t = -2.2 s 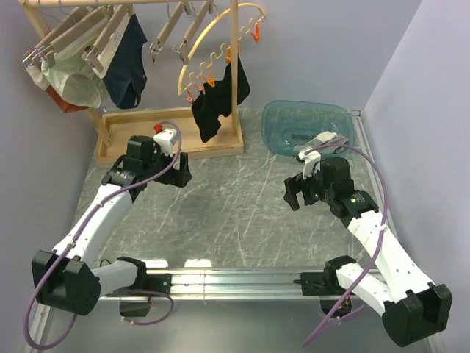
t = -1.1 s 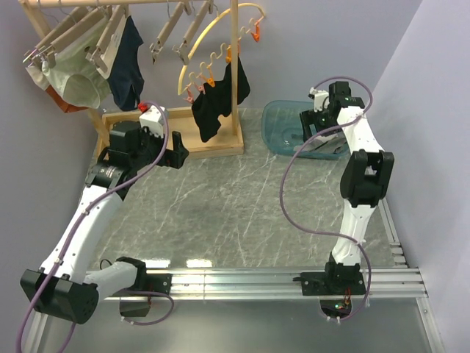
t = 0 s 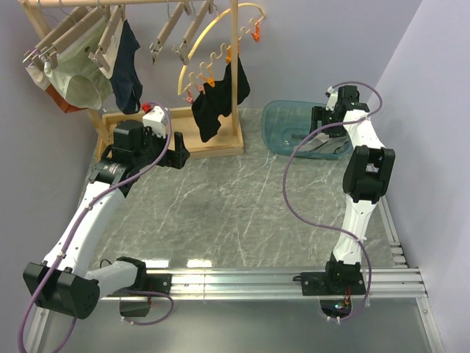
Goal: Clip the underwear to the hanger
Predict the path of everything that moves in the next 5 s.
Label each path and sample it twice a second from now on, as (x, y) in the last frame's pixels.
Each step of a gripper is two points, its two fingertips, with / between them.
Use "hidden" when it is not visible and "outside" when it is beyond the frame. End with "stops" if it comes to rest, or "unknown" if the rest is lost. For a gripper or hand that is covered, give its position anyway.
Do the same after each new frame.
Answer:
grey underwear with cream waistband: (323, 143) (324, 144) (333, 132) (343, 127) (306, 178) (269, 202) (267, 210) (267, 210) (267, 210) (270, 204) (276, 195)
robot's left gripper: (164, 147)/(189, 153) (164, 145)/(189, 152) (163, 138)/(187, 143) (162, 138)/(186, 142) (171, 145)/(193, 152) (185, 161)/(201, 173) (216, 200)/(223, 216) (228, 214)/(237, 222) (230, 217)/(240, 223) (228, 214)/(239, 220) (236, 214)/(247, 220)
robot's right gripper: (310, 136)/(328, 137) (318, 142)/(320, 142) (330, 115)/(330, 115) (351, 122)/(351, 122) (311, 161)/(311, 161) (275, 193)/(276, 193) (289, 185)/(298, 188) (277, 190)/(288, 190) (274, 197)/(280, 196) (275, 190)/(275, 190) (280, 171)/(280, 171)

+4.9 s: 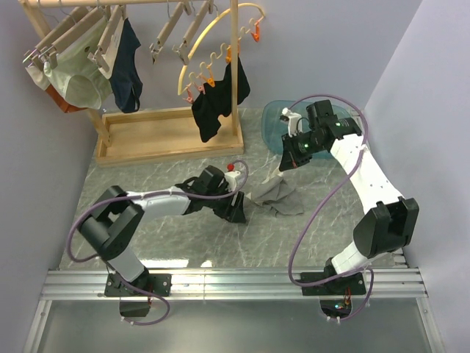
grey underwear with cream waistband: (276, 196) (279, 196) (288, 220) (291, 216) (291, 215) (292, 214) (293, 203) (271, 179) (258, 215) stops
robot's left gripper: (235, 215)/(245, 221) (231, 201)/(241, 204) (247, 185)/(257, 196) (249, 205)/(247, 218) (257, 217)/(251, 230) (263, 224)/(262, 227) (243, 175)/(243, 175) (221, 168)/(221, 168) (213, 186)/(213, 186) (208, 161)/(214, 162) (202, 195)/(213, 196)
robot's right gripper: (280, 170)/(280, 170) (291, 176)/(291, 176) (315, 203)/(315, 203) (322, 197)/(322, 197) (323, 197)/(323, 197) (323, 196)/(323, 196) (328, 183)/(328, 183) (317, 169)/(317, 169) (306, 196)/(306, 196) (298, 178)/(305, 173) (300, 201)/(307, 199)

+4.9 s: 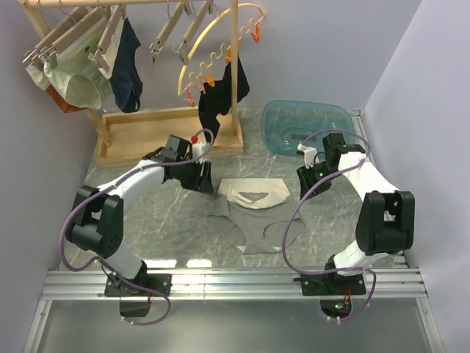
grey underwear with cream waistband: (255, 215) (255, 215) (255, 214) (257, 206) (268, 188) (272, 186) (272, 186) (268, 189) (263, 166) (256, 164) (250, 207)
robot's left gripper: (202, 190)/(213, 192) (207, 205)/(218, 206) (209, 210)/(216, 211) (209, 186)/(209, 186) (222, 190)/(226, 192) (261, 205)/(265, 217) (267, 212)/(267, 212) (252, 187)/(252, 187) (240, 135)/(240, 135) (224, 177)/(224, 177) (231, 238)/(231, 238)
robot's right gripper: (301, 200)/(308, 197) (293, 210)/(303, 208) (294, 218)/(303, 216) (307, 185)/(307, 185) (305, 196)/(305, 196) (313, 190)/(313, 190) (312, 187)/(312, 187) (314, 179)/(314, 179) (303, 134)/(303, 134) (292, 169)/(292, 169) (297, 205)/(297, 205)

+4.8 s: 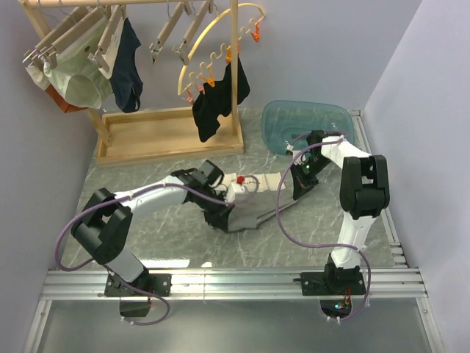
grey underwear with cream waistband: (251, 200) (249, 220) (248, 229) (248, 229) (248, 228) (245, 225) (243, 222) (242, 222) (242, 222) (243, 216) (243, 214)
robot's left gripper: (227, 229)/(227, 229) (237, 251)/(237, 254) (219, 191)/(225, 196) (209, 194)/(217, 196) (210, 199)/(213, 200) (209, 196)/(209, 196) (199, 189)/(206, 191) (241, 239)/(242, 248) (244, 254)/(244, 254) (243, 218)/(244, 221) (245, 209)/(247, 217)
robot's right gripper: (295, 199)/(295, 199) (302, 211)/(303, 210) (295, 183)/(301, 181) (283, 196)/(288, 195) (284, 197)/(284, 197) (284, 194)/(284, 194) (275, 184)/(282, 182) (287, 179)/(293, 179) (290, 181)/(296, 181) stops

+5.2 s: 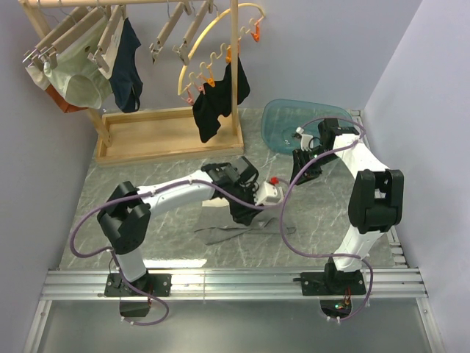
grey underwear with cream waistband: (243, 214) (243, 214) (243, 214) (243, 224) (244, 231) stops
beige wooden clip hanger: (169, 28) (169, 28) (169, 28) (169, 28) (169, 28) (169, 28) (169, 28) (169, 28) (169, 25) (159, 21) (149, 27)
robot's left gripper: (248, 216)/(249, 225) (251, 218)/(252, 227) (249, 225)/(249, 225) (255, 246)/(255, 247) (254, 245)/(253, 256) (196, 104)/(214, 118) (134, 50)/(169, 56) (145, 52)/(171, 56) (155, 36)/(160, 37) (151, 31)/(156, 32) (139, 24)/(145, 25)
robot's right gripper: (290, 184)/(295, 184) (291, 187)/(295, 186) (292, 188)/(297, 187) (292, 189)/(297, 188) (290, 192)/(295, 192) (285, 185)/(296, 184) (286, 177)/(301, 174) stops

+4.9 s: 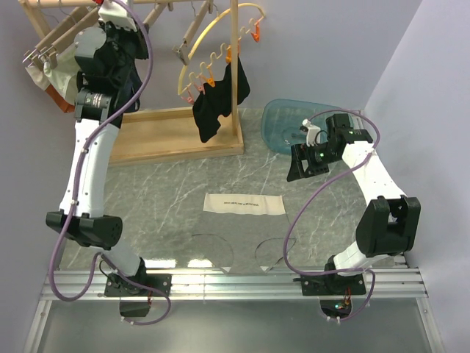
beige wooden clip hanger: (150, 20) (145, 76) (174, 141) (208, 163) (227, 174) (232, 176) (237, 181) (240, 183) (242, 185) stops
robot's left gripper: (140, 23)/(146, 24) (138, 80)/(143, 80) (159, 144)/(163, 144) (195, 170)/(197, 170) (211, 173)/(212, 173) (213, 172)/(216, 173) (210, 183)/(215, 185) stops
robot's right gripper: (288, 179)/(304, 177) (289, 178)/(304, 174) (259, 165)/(274, 151) (231, 178)/(238, 151) (234, 181)/(237, 161) (240, 183)/(240, 175) (246, 185)/(246, 177) (248, 187)/(248, 179) (250, 188)/(250, 180) stops

